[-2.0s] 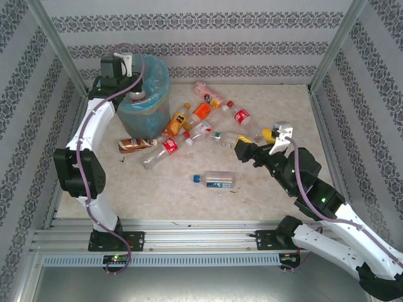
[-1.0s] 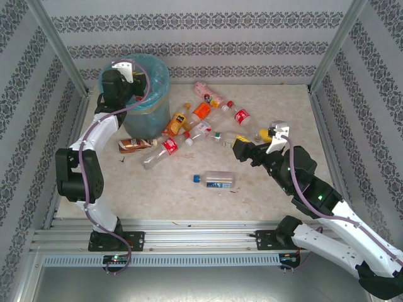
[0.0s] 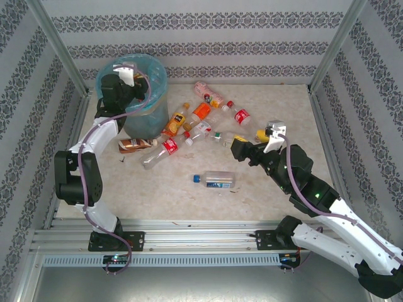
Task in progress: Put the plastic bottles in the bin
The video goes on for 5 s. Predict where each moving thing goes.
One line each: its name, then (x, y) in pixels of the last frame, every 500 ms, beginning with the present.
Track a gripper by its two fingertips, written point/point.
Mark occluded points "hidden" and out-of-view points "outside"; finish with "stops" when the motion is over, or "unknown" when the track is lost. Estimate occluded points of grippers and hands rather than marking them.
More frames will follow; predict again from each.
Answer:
cola bottle with red cap: (245, 121) (245, 121) (245, 121) (245, 121) (245, 121) (245, 121) (242, 122) (241, 124) (212, 131) (191, 144) (188, 149)
robot's left gripper: (138, 76)/(145, 77) (130, 55)/(145, 56) (133, 66)/(145, 67) (167, 136)/(176, 143) (163, 141)/(176, 152) (159, 139)/(174, 151) (160, 139)/(174, 151) (159, 139)/(174, 151) (161, 135)/(175, 144) (168, 131)/(179, 137) (168, 124)/(174, 126)
robot's right gripper: (235, 136)/(256, 132) (230, 137)/(251, 133) (217, 138)/(237, 133) (211, 167)/(226, 151) (242, 125)/(262, 121) (239, 129)/(258, 124) (243, 133)/(256, 130) (248, 133)/(259, 130) (224, 142)/(232, 137) (196, 163)/(201, 156) (194, 166)/(199, 158)

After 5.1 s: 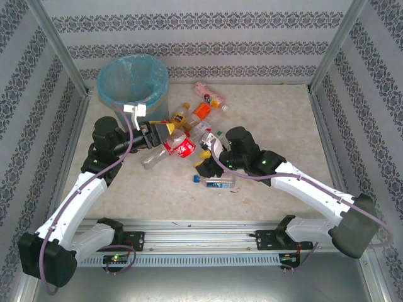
cola bottle with red cap: (188, 150) (187, 149) (180, 135) (152, 91) (118, 78) (121, 92) (127, 99) (128, 99) (129, 99) stops
robot's left gripper: (168, 124)/(174, 126) (170, 125)/(170, 125) (158, 103)/(161, 104) (116, 43)/(123, 45) (104, 47)/(111, 48) (107, 66)/(114, 66) (115, 75)/(121, 75) (112, 77)/(128, 78) (119, 77)/(123, 77) (112, 78)/(128, 79) (97, 51)/(115, 51)
robot's right gripper: (194, 166)/(199, 159) (193, 168)/(199, 158) (195, 162)/(207, 145) (201, 154)/(215, 137) (199, 157)/(211, 140) (200, 158)/(212, 141) (199, 159)/(211, 143) (199, 160)/(210, 144) (195, 163)/(207, 147) stops

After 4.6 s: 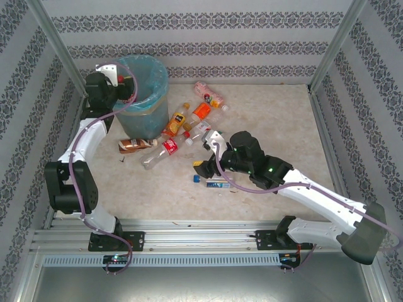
cola bottle with red cap: (164, 151) (164, 151) (164, 151) (164, 151) (164, 151) (164, 151) (164, 151) (164, 151) (164, 151) (167, 151) (172, 151)
robot's left gripper: (112, 77)/(128, 78) (96, 49)/(113, 49) (126, 81)/(135, 80) (144, 91)/(152, 90) (125, 62)/(136, 62) (153, 128)/(163, 134) (142, 134)/(155, 141) (117, 131)/(137, 136) (111, 130)/(132, 134) stops
robot's right gripper: (194, 163)/(205, 147) (192, 163)/(203, 147) (190, 165)/(200, 149) (188, 165)/(199, 149) (192, 146)/(207, 134) (215, 124)/(232, 126) (187, 128)/(202, 131) (165, 151)/(182, 156) (158, 151)/(174, 157) (161, 152)/(177, 159) (169, 157)/(185, 164)

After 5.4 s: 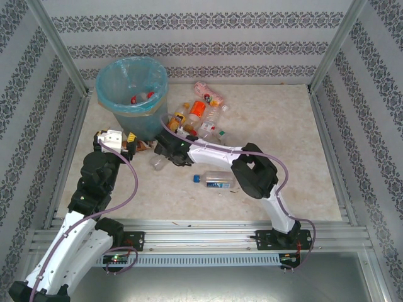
cola bottle with red cap: (172, 150) (179, 153) (179, 156) (189, 155) (189, 152) (178, 155) (177, 156) (173, 154) (158, 122) (132, 85) (117, 85)
robot's left gripper: (109, 130)/(130, 134) (109, 130)/(130, 134) (110, 129)/(132, 133) (128, 108)/(147, 113) (159, 116)/(172, 120) (163, 121)/(173, 123) (163, 121)/(172, 123) (166, 123)/(170, 124) (139, 77)/(146, 78) (101, 36)/(111, 37) (95, 52)/(104, 52)
robot's right gripper: (162, 149)/(178, 157) (171, 156)/(182, 162) (171, 163)/(180, 166) (182, 168)/(191, 169) (182, 163)/(191, 161) (174, 168)/(181, 164) (173, 168)/(180, 165) (170, 172)/(177, 167) (169, 167)/(188, 156) (173, 162)/(192, 152) (174, 164)/(193, 154)

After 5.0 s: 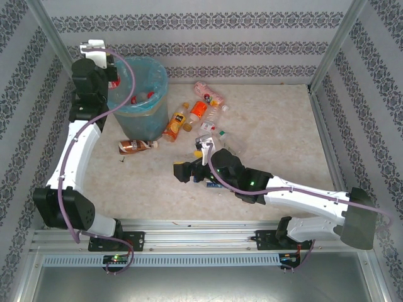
cola bottle with red cap: (116, 85) (119, 95) (122, 105) (123, 108) hidden hidden (135, 117) (135, 117) hidden hidden hidden
brown coffee bottle: (137, 147) (137, 147) (137, 147) (137, 147) (137, 147) (137, 151) (139, 158) (150, 170) (165, 179) (183, 181) (183, 181)
robot's left gripper: (96, 52)/(104, 52) (104, 64)/(120, 65) (110, 64)/(115, 65) (119, 86)/(120, 86) (131, 81)/(131, 80) (137, 91)/(137, 91) (136, 95)/(136, 95) (127, 68)/(133, 68) (145, 108)/(150, 109) (151, 127)/(157, 130) (149, 125)/(155, 127)
robot's right gripper: (174, 164)/(193, 154) (173, 165)/(192, 157) (172, 166)/(192, 158) (172, 167)/(191, 160) (171, 168)/(190, 161) (170, 169)/(190, 162) (168, 168)/(188, 161) (184, 155)/(205, 152) (218, 141)/(239, 140) (216, 152)/(234, 147) (221, 147)/(240, 141)

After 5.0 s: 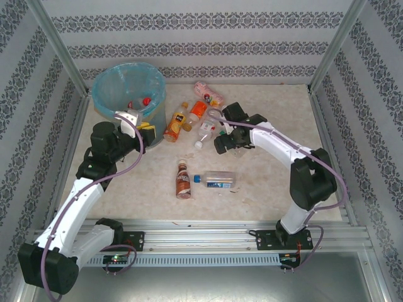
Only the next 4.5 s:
clear bottle with green neck: (232, 143) (232, 143) (229, 143) (228, 143) (236, 139) (206, 137) (186, 136) (186, 136) (183, 136) (181, 134)
robot's left gripper: (149, 125)/(155, 127) (148, 124)/(154, 127) (148, 124)/(154, 127) (148, 124)/(154, 127) (149, 110)/(158, 114) (158, 107)/(167, 109) (162, 111)/(168, 113) (164, 110)/(170, 112) (166, 113)/(172, 115) (166, 113)/(171, 115)
robot's right gripper: (221, 147)/(240, 141) (224, 149)/(241, 141) (224, 151)/(240, 142) (226, 152)/(236, 147) (232, 150)/(243, 145) (199, 151)/(208, 143) (189, 152)/(196, 142) (189, 150)/(196, 140) (186, 150)/(193, 141) (185, 149)/(192, 140)

